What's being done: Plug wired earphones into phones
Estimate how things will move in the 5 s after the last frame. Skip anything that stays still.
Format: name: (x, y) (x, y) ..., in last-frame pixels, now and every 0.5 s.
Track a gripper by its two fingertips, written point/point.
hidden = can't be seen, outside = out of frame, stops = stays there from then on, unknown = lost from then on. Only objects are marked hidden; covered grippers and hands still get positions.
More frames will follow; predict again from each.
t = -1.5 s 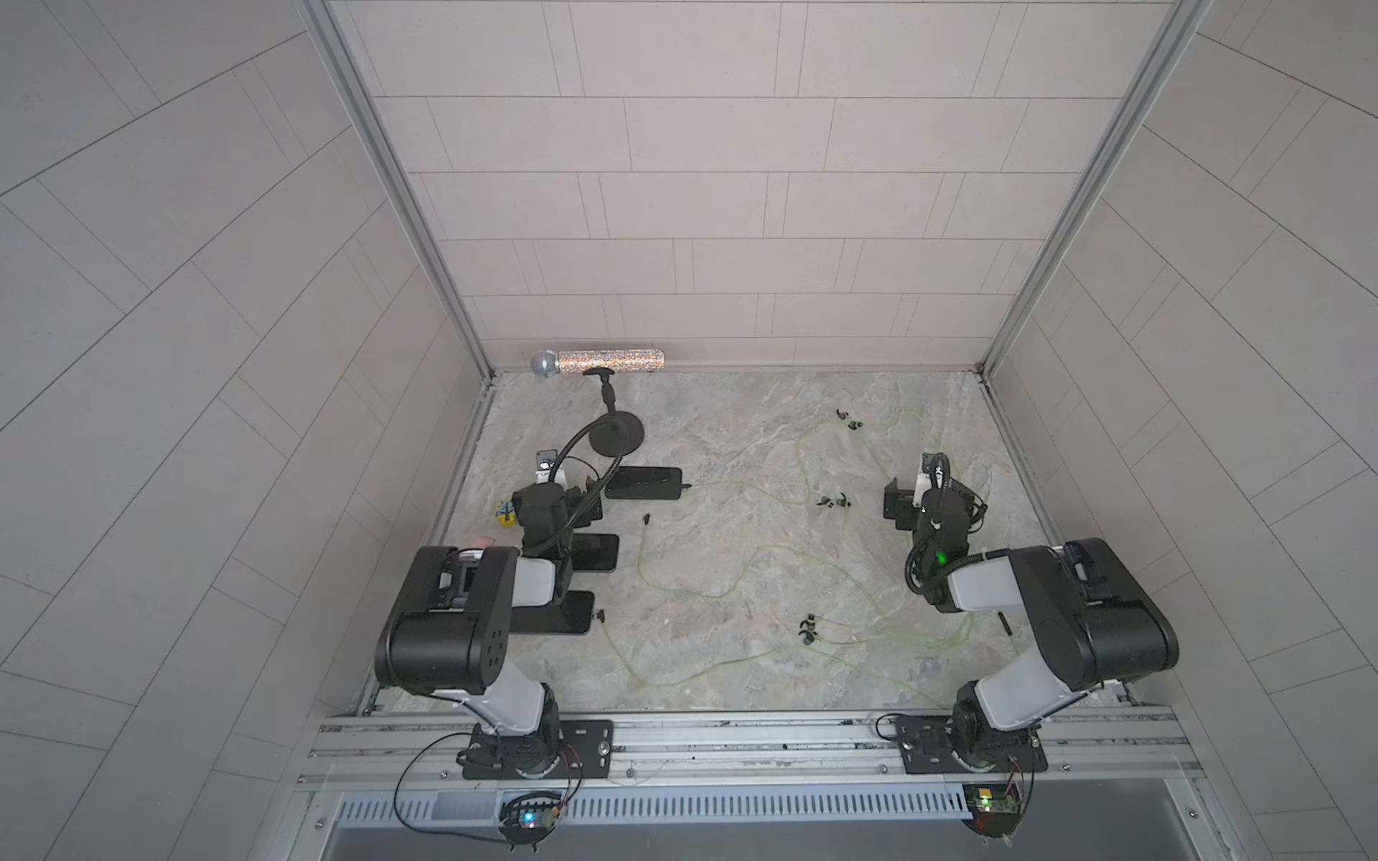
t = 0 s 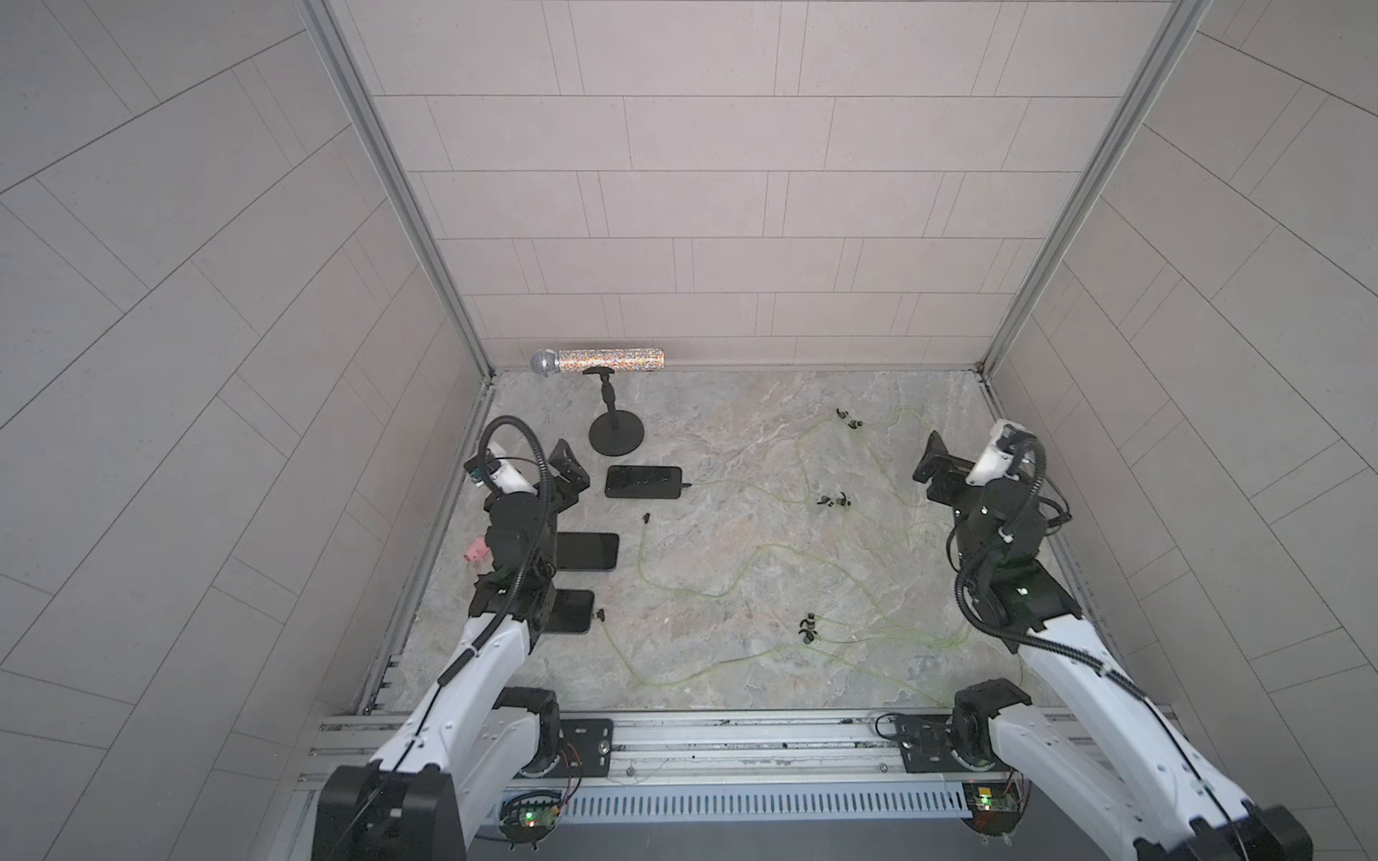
left gripper: (487, 452)/(564, 441) (485, 495)/(557, 486) (484, 538)/(550, 530) (482, 581)/(543, 575) (480, 583)/(540, 575) (479, 584)/(540, 576) (483, 585)/(543, 578) (485, 585)/(545, 579) (485, 585)/(545, 579) (500, 604)/(549, 576) (520, 635)/(553, 579)
right gripper: (934, 433)/(1010, 430) (827, 495)/(882, 486) (719, 557)/(754, 541) (611, 620)/(627, 596) (602, 619)/(614, 598) (596, 618)/(606, 601) (596, 619)/(602, 608) (595, 619)/(599, 613) (596, 618)/(600, 613) (618, 611)/(622, 606) (654, 602)/(659, 597)

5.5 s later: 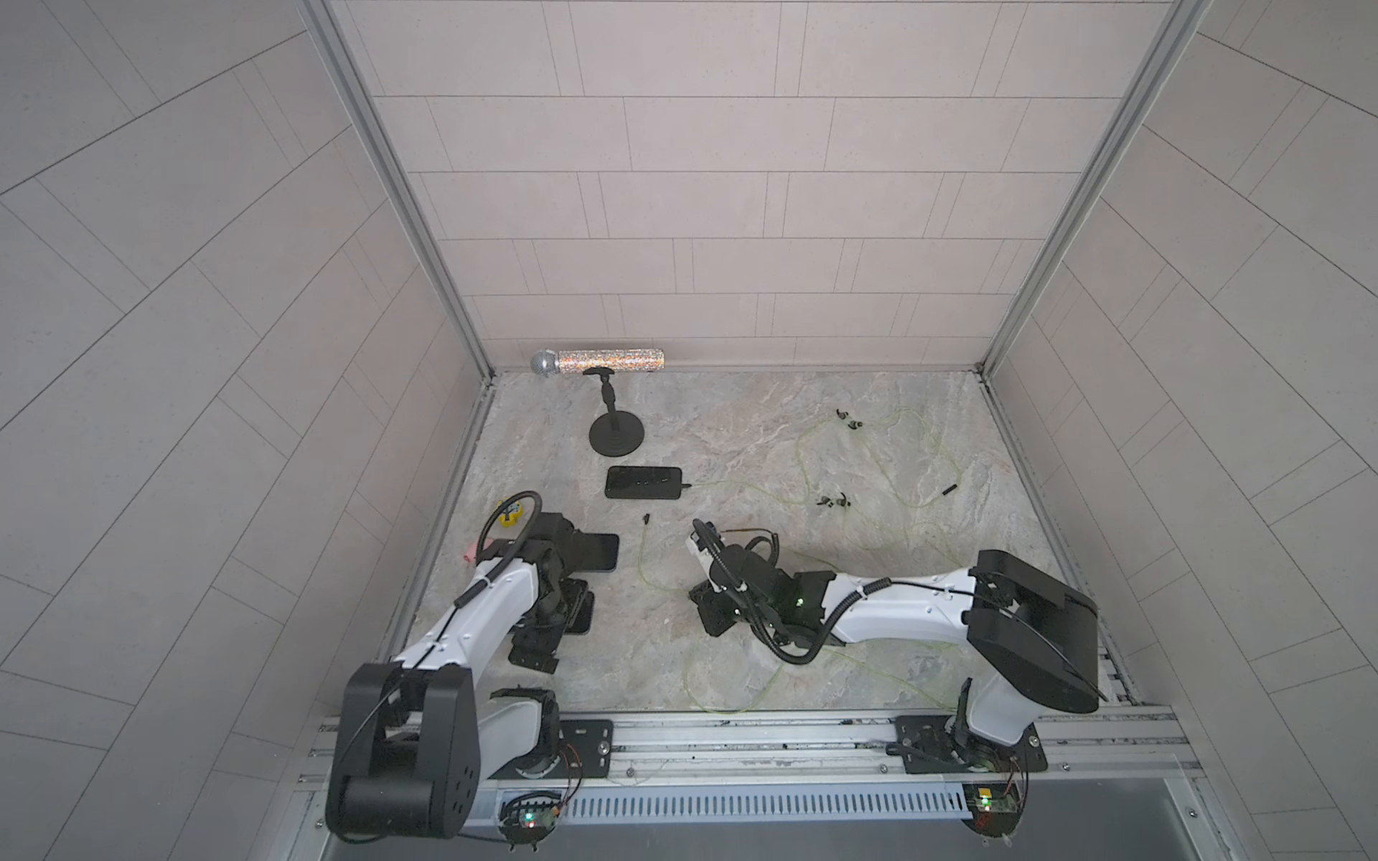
left gripper: (534, 667)/(553, 596) (538, 641)/(553, 583) (543, 641)/(553, 590) (543, 643)/(553, 592) (553, 636)/(556, 585) (564, 632)/(558, 581) (556, 638)/(551, 581) (535, 641)/(535, 581) (536, 635)/(532, 583) stops

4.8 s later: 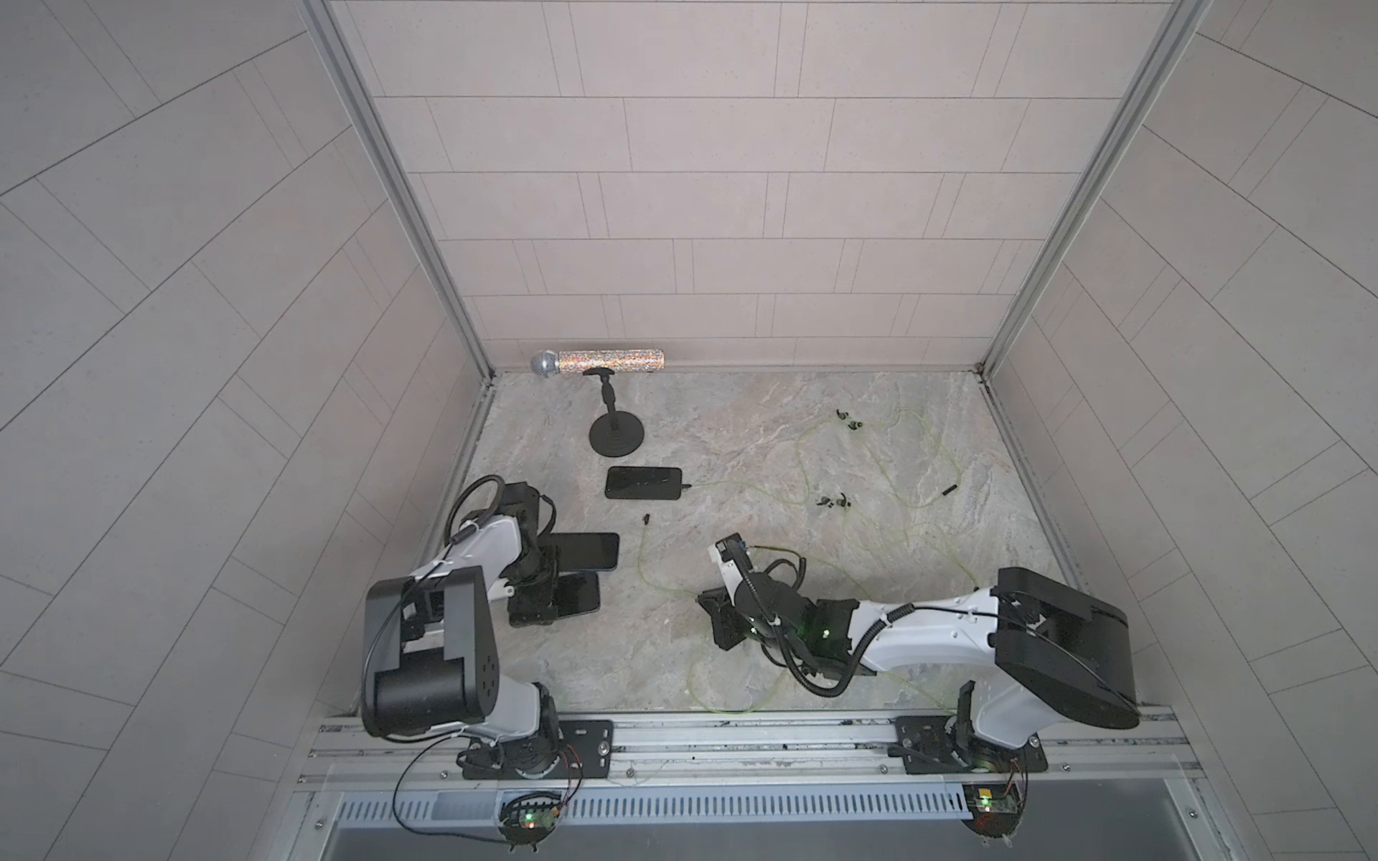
black smartphone: (555, 598) (571, 613) (581, 622) stops
left gripper: (534, 622)/(532, 579) (547, 637)/(545, 592) (554, 644)/(558, 598) (561, 653)/(565, 595) (571, 655)/(574, 598) stops
right gripper: (698, 601)/(702, 596) (691, 611)/(695, 607) (687, 620)/(691, 616) (682, 620)/(686, 616) (680, 620)/(685, 616) (672, 627)/(676, 623) (661, 632)/(665, 628) (654, 630)/(657, 626) (651, 625)/(653, 620) stops

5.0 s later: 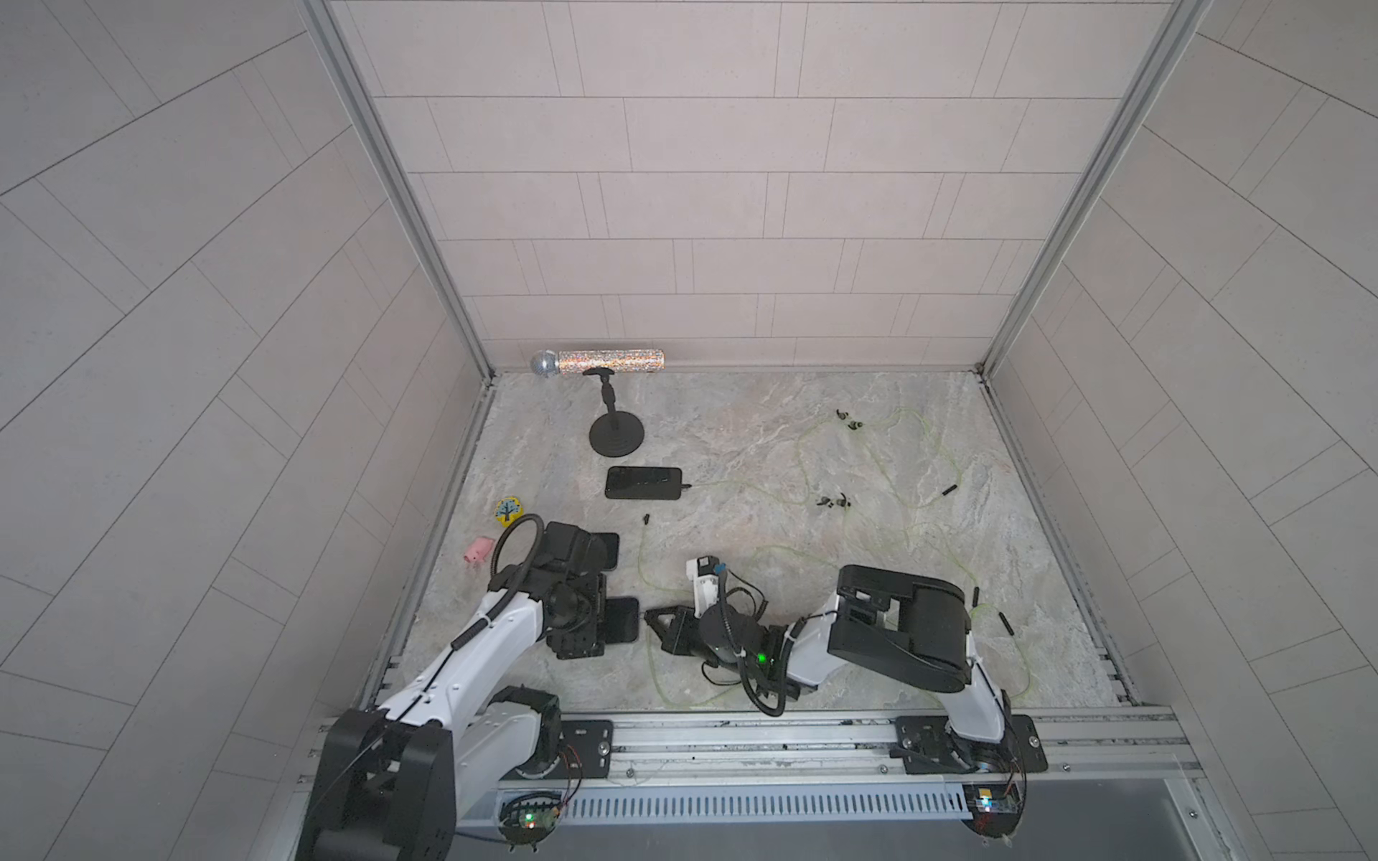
left gripper: (579, 654)/(579, 596) (579, 654)/(579, 596) (578, 654)/(578, 596) (577, 654)/(577, 596) (578, 653)/(578, 595) (579, 651)/(579, 592) (580, 651)/(580, 592) (587, 650)/(587, 592) (593, 648)/(596, 595) (586, 652)/(593, 590) (543, 636)/(558, 573)

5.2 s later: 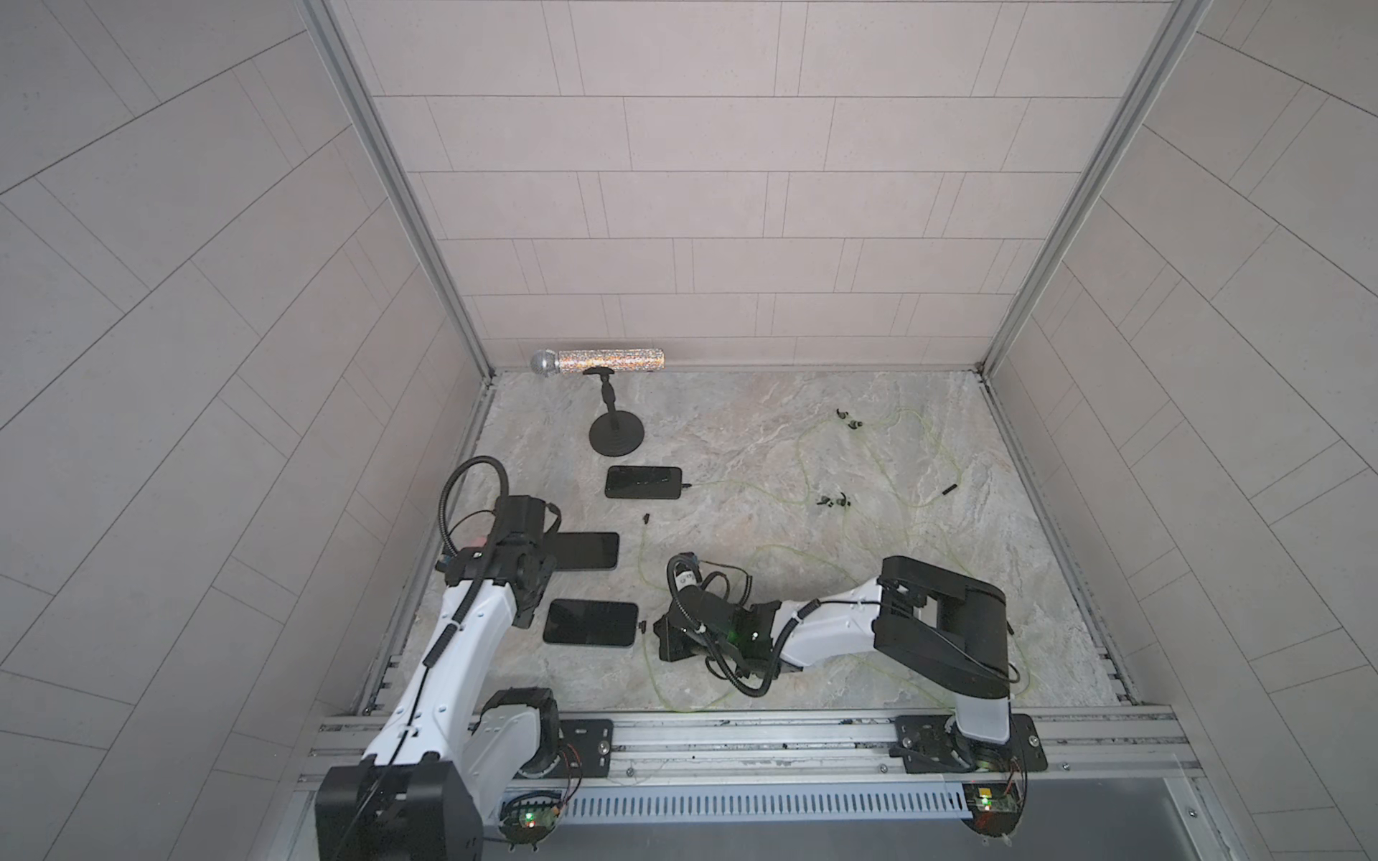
left gripper: (523, 626)/(540, 566) (506, 635)/(532, 575) (510, 637)/(540, 583) (513, 639)/(543, 585) (512, 631)/(544, 580) (502, 588)/(540, 553) (521, 579)/(555, 538) stops
right gripper: (657, 648)/(657, 622) (661, 654)/(659, 620) (652, 654)/(650, 616) (646, 654)/(643, 616) (646, 650)/(642, 611) (657, 629)/(646, 590) (650, 590)/(637, 549) (635, 583)/(627, 542) (631, 579)/(624, 545) stops

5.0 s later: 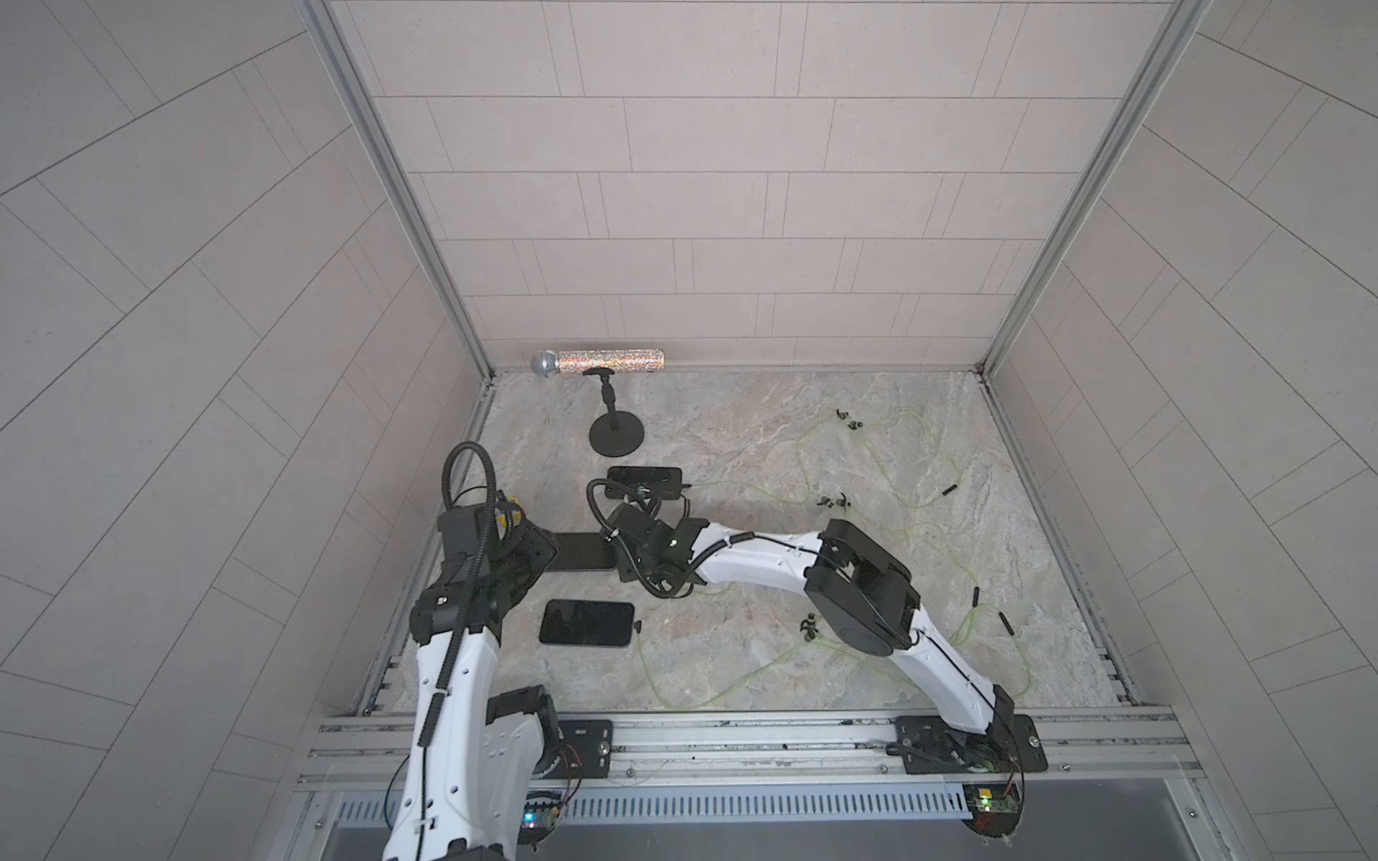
left gripper: (525, 579)/(555, 540) (523, 579)/(553, 542) (545, 547)/(577, 523) (606, 514)/(628, 503) (647, 492)/(653, 485) stops
right gripper: (624, 573)/(620, 547) (599, 545)/(596, 536) (658, 552)/(656, 543) (692, 549)/(691, 544) (690, 547)/(691, 543) (682, 549)/(684, 545) (677, 549)/(678, 545) (672, 549)/(672, 545) (668, 553)/(670, 542) (687, 514)/(689, 506) (663, 508)/(665, 496)

